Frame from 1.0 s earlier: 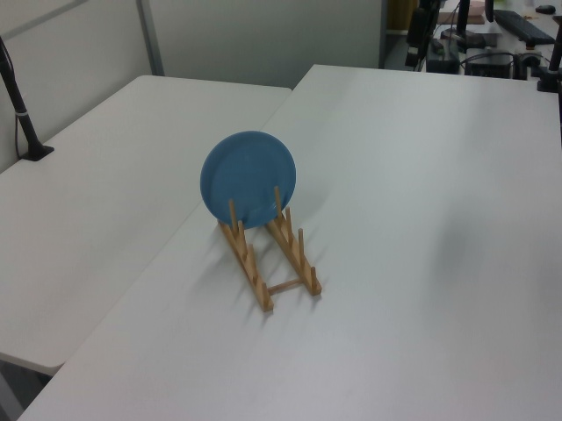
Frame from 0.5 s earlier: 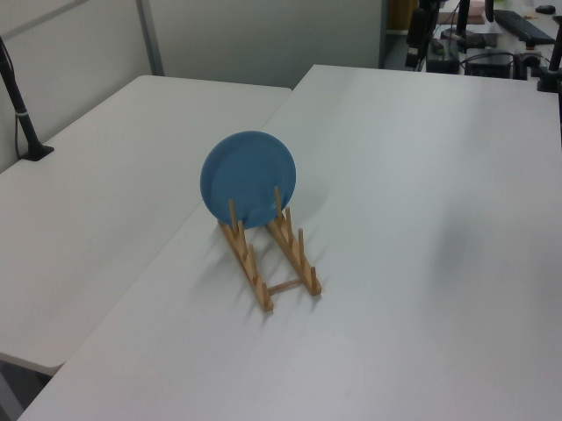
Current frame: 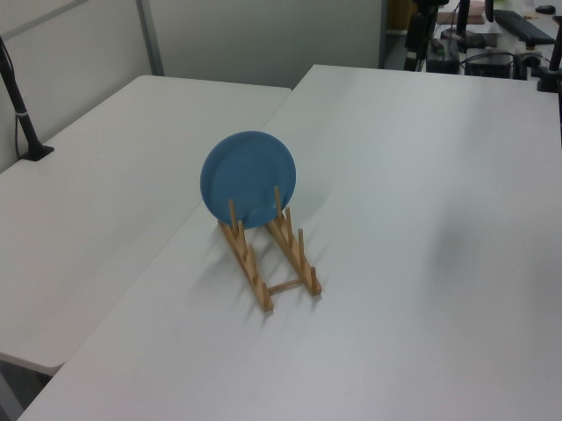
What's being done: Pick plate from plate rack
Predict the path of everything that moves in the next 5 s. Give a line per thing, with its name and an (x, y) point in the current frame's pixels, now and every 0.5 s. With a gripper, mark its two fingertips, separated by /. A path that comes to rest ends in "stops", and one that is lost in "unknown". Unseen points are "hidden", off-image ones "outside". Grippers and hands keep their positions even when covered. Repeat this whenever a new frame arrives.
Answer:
blue plate: (248, 180) (248, 180) (248, 180) (248, 180) (248, 180) (248, 180) (248, 180) (247, 179) (241, 169) (245, 135) (292, 111)
gripper: (419, 59)/(409, 70) (417, 61)/(411, 78) (368, 53)/(361, 73) (331, 48)/(320, 71) (307, 101)/(289, 126) (292, 123)/(274, 147) (283, 137)/(269, 156) (278, 142)/(270, 153) (273, 145)/(272, 147) (272, 100)/(270, 102) (316, 83)/(315, 84)

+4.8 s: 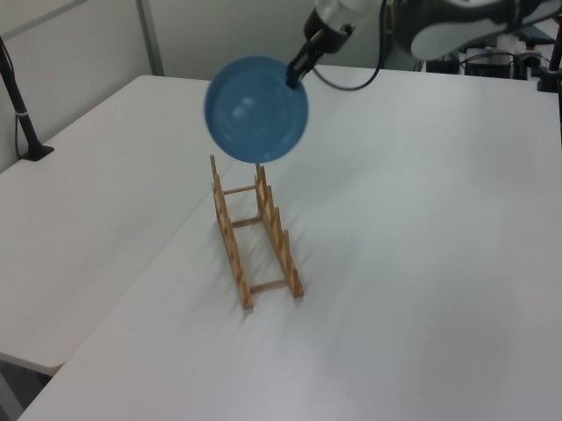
blue plate: (256, 110) (337, 113) (400, 124) (419, 154) (416, 186) (418, 192) (417, 196) stops
gripper: (291, 83)/(290, 85) (354, 73)/(353, 74) (409, 92)/(409, 93) (419, 127)/(419, 128) (420, 157)/(420, 158) (420, 162)/(420, 166) (412, 132)/(410, 144) (407, 92)/(389, 104) (427, 59)/(401, 67) (427, 38)/(411, 49) unknown

